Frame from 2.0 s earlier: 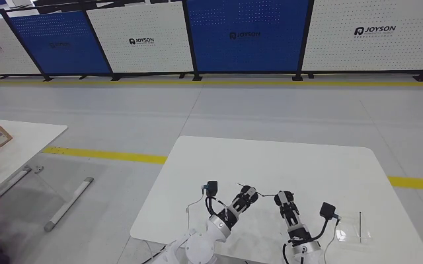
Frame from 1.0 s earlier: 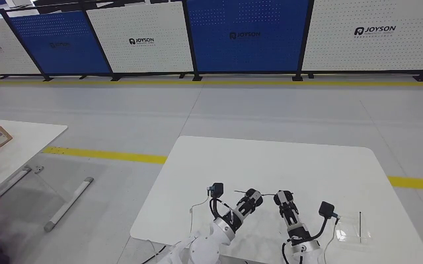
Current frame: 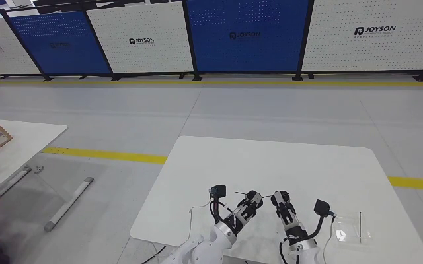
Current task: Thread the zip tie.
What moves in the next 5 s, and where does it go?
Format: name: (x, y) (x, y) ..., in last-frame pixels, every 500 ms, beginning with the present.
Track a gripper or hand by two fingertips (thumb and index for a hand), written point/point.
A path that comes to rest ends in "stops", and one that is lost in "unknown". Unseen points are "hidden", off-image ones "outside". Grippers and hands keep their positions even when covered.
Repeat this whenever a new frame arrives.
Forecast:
robot's left gripper: (260, 193)/(261, 193) (261, 194)/(261, 194) (261, 194)/(262, 194) (256, 192)/(262, 191) (259, 192)/(260, 192) (259, 192)/(259, 192) (254, 190)/(259, 189) (257, 190)/(257, 190) (250, 184)/(250, 184) (253, 187)/(254, 186) (259, 189)/(259, 189)
robot's right gripper: (275, 191)/(275, 191) (273, 192)/(273, 192) (274, 192)/(274, 192) (275, 191)/(275, 192) (275, 192)/(275, 192) (274, 192)/(274, 192) (274, 192)/(274, 192) (274, 191)/(274, 191) (275, 190)/(281, 197) (277, 192)/(285, 201) (277, 192)/(285, 201)

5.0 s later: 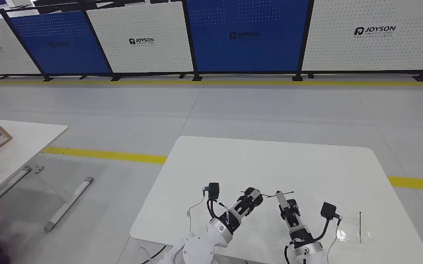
robot's right gripper: (277, 192)/(285, 201) (277, 192)/(285, 201) (288, 199)/(300, 200) (289, 199)/(301, 200) (289, 197)/(306, 196) (286, 197)/(306, 197) (292, 200)/(320, 195) (293, 200)/(321, 195) (295, 199)/(324, 194) (278, 204)/(311, 193) (270, 205)/(302, 193)

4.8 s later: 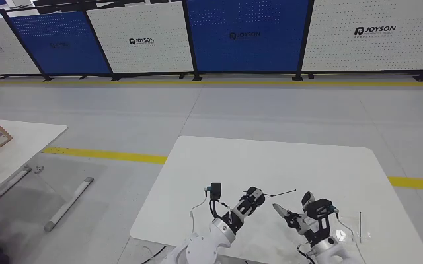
robot's right gripper: (272, 205)/(305, 194) (270, 205)/(302, 193) (265, 205)/(296, 195) (265, 205)/(296, 194) (262, 206)/(292, 195) (261, 205)/(289, 195) (262, 200)/(276, 194) (261, 198)/(275, 192) (265, 196)/(274, 192) (268, 194)/(271, 192) (268, 194)/(269, 194)

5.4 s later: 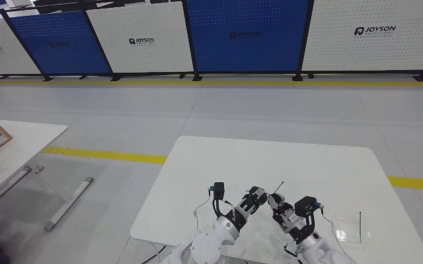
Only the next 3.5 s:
black zip tie: (268, 192) (266, 194) (265, 195) (261, 192) (254, 186) (247, 181) (243, 178) (243, 178)
robot's left gripper: (263, 188)/(263, 188) (266, 189)/(266, 188) (266, 189)/(266, 189) (265, 188)/(265, 188) (251, 178)/(251, 178) (244, 175)/(244, 175) (242, 173)/(242, 173) (242, 173)/(242, 173)
robot's right gripper: (268, 195)/(268, 195) (267, 195)/(267, 195) (268, 195)/(268, 195) (268, 195)/(268, 195) (281, 202)/(305, 192) (331, 215)/(358, 208) (344, 220)/(371, 214) (337, 206)/(366, 204)

